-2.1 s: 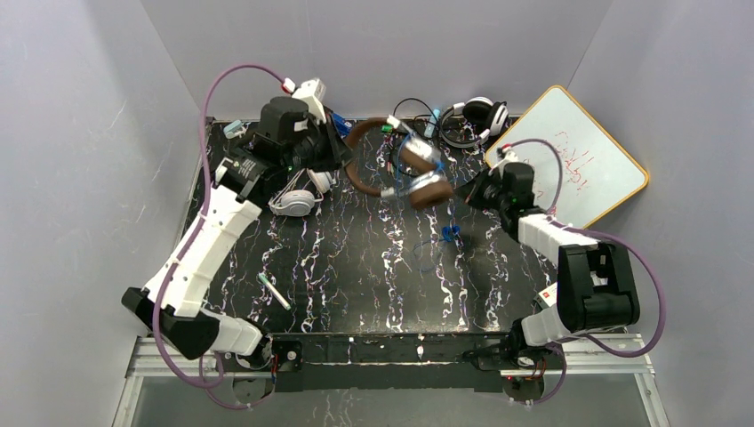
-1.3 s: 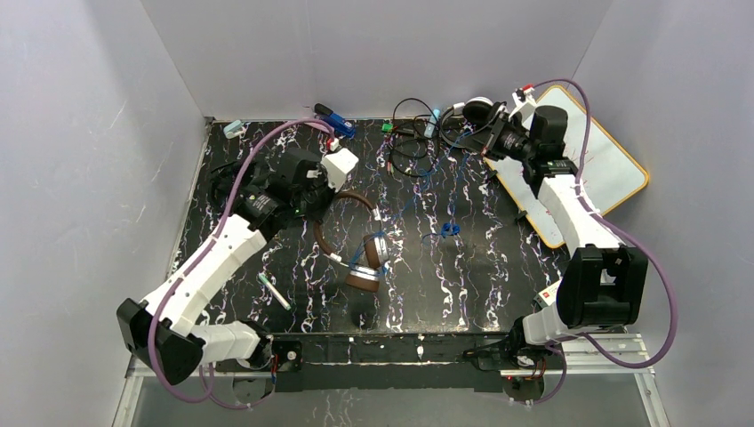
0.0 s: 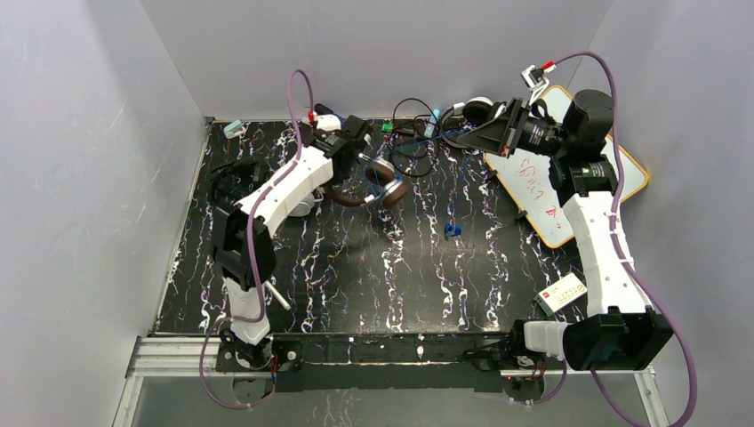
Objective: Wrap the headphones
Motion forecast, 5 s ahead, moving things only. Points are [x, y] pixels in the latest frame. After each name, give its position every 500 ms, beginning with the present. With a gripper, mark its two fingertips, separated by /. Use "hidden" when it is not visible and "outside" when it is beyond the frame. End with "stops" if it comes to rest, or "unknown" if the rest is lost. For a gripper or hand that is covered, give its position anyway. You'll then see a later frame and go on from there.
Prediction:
brown headphones: [366, 182] [365, 159] [361, 153] [360, 151] [362, 147] [361, 139] [346, 143] [341, 145] [364, 172] [361, 213] [359, 229]
blue headphone cable: [422, 170] [416, 177] [410, 183] [390, 188] [388, 193] [392, 192] [386, 195] [383, 192] [395, 209] [399, 222] [400, 228]
robot's left gripper: [323, 180]/[323, 180] [320, 158]/[320, 158] [321, 160]/[321, 160] [318, 168]/[318, 168] [322, 150]/[322, 150] [322, 141]/[322, 141] [296, 150]/[296, 150] [299, 150]/[299, 150] [323, 164]/[323, 164] [344, 204]/[344, 204] [334, 198]/[334, 199]
robot's right gripper: [458, 138]/[459, 138] [449, 193]/[449, 193] [440, 220]/[440, 220] [374, 234]/[374, 234] [393, 258]/[393, 258] [409, 242]/[409, 242] [417, 251]/[417, 251] [414, 261]/[414, 261] [413, 235]/[413, 235] [413, 188]/[413, 188] [404, 190]/[404, 190]

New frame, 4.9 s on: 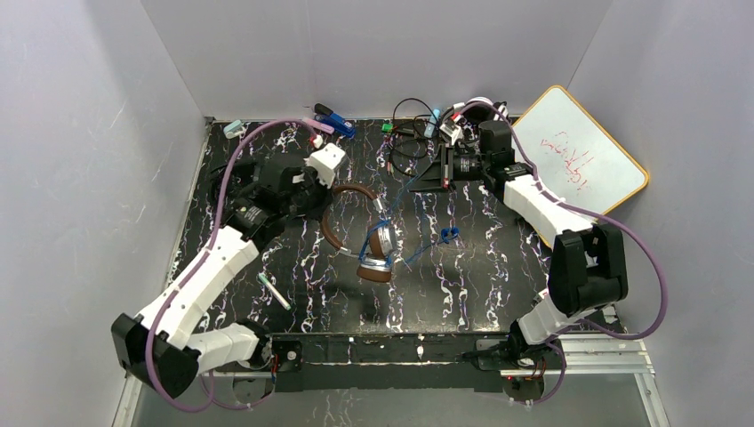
brown headphones: [359, 232] [359, 218] [366, 193] [371, 180] [376, 148] [379, 134] [378, 136] [376, 129] [374, 118] [377, 123] [389, 161]
blue headphone cable: [401, 228] [398, 228] [400, 217] [400, 214] [390, 181] [389, 166] [390, 164] [393, 159] [398, 153] [404, 156] [413, 177]
robot's left gripper: [334, 198]/[335, 198] [329, 190]/[329, 190] [320, 183]/[320, 183] [324, 170]/[324, 170] [327, 151]/[327, 151] [327, 143]/[327, 143] [325, 149]/[326, 149] [323, 135]/[323, 135] [318, 123]/[319, 123] [319, 123]/[319, 123] [342, 143]/[342, 143]
robot's right gripper: [408, 187]/[408, 187] [395, 197]/[395, 197] [369, 211]/[369, 211] [371, 225]/[371, 225] [391, 241]/[394, 241] [400, 239]/[403, 238] [400, 246]/[422, 239] [401, 241]/[427, 229] [400, 233]/[419, 224] [429, 219]/[429, 219] [446, 202]/[446, 202]

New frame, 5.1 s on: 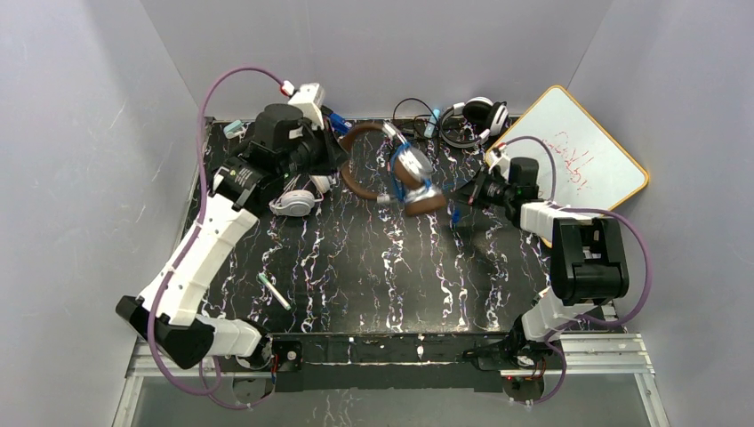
brown headphones: [392, 169] [393, 221] [386, 237] [397, 227] [403, 208] [407, 189] [406, 178] [406, 164] [404, 170] [415, 220] [383, 240]
blue headphone cable: [415, 182] [423, 215] [420, 222] [425, 213] [423, 206] [421, 199] [419, 194] [419, 186] [417, 182] [420, 227] [399, 253]
robot's left gripper: [348, 154]/[348, 154] [361, 197]/[361, 197] [360, 208]/[360, 208] [374, 199]/[374, 199] [377, 191]/[377, 191] [369, 190]/[369, 190] [368, 188]/[368, 188] [366, 173]/[366, 173] [361, 174]/[361, 174] [382, 197]/[382, 197] [360, 207]/[360, 207]
robot's right gripper: [450, 194]/[450, 194] [457, 159]/[457, 159] [455, 161]/[455, 161] [453, 149]/[453, 149] [431, 162]/[431, 162] [424, 211]/[424, 211] [418, 238]/[420, 239] [424, 246]/[424, 246] [430, 232]/[430, 232] [429, 226]/[429, 226] [418, 241]/[418, 241]

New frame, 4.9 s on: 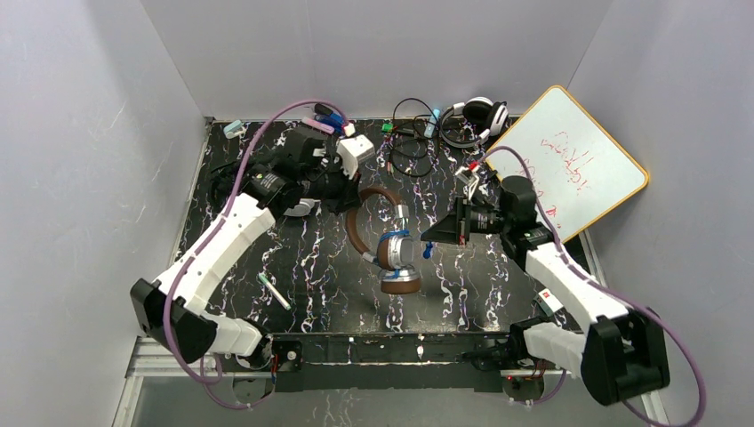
brown headphones: [384, 239] [382, 243] [388, 240] [388, 241] [391, 240] [395, 239] [395, 237] [361, 245] [321, 236] [288, 239] [276, 244]
blue headphone cable: [399, 251] [397, 257] [400, 251] [398, 249] [401, 247] [403, 245] [403, 241] [371, 245] [330, 237] [299, 240] [286, 246]
robot's left gripper: [363, 204]/[363, 204] [363, 208]/[363, 208] [364, 207]/[365, 207] [363, 212]/[363, 212] [362, 217]/[362, 217] [364, 222]/[364, 222] [360, 222]/[360, 222] [322, 240]/[322, 240] [274, 236]/[274, 236] [242, 232]/[242, 232] [235, 237]/[235, 237]
robot's right gripper: [421, 235]/[421, 235] [413, 239]/[413, 239] [408, 226]/[409, 229] [400, 223]/[401, 226] [391, 215]/[393, 221] [384, 210]/[393, 225] [387, 198]/[396, 211] [408, 187]/[417, 199] [413, 187]/[420, 199] [415, 192]/[420, 203] [417, 199]/[422, 210]

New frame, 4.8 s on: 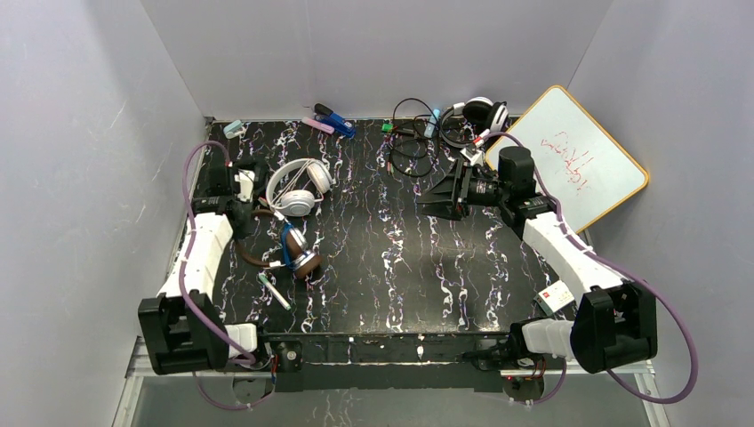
brown headphones: [278, 244] [270, 245] [263, 245] [263, 245] [259, 243] [241, 231] [240, 231] [240, 231] [239, 230] [237, 228] [234, 225]
blue headphone cable: [290, 247] [279, 245] [268, 244] [267, 244] hidden hidden hidden hidden hidden hidden [234, 219]
robot's left gripper: [238, 235]/[238, 235] [214, 241]/[224, 240] [207, 220]/[236, 205] [307, 248]/[307, 248] [293, 261]/[293, 261] [265, 237]/[267, 235] [265, 229]/[293, 216] [256, 223]/[285, 212] [252, 212]/[283, 204] [254, 205]/[285, 199] [259, 200]/[289, 197]
robot's right gripper: [417, 198]/[421, 209] [417, 200]/[421, 211] [418, 202]/[424, 212] [420, 198]/[427, 209] [420, 198]/[428, 209] [428, 190]/[440, 200] [462, 191]/[487, 203] [468, 207]/[500, 205] [487, 215]/[518, 219] [488, 208]/[520, 212] [488, 209]/[519, 213]

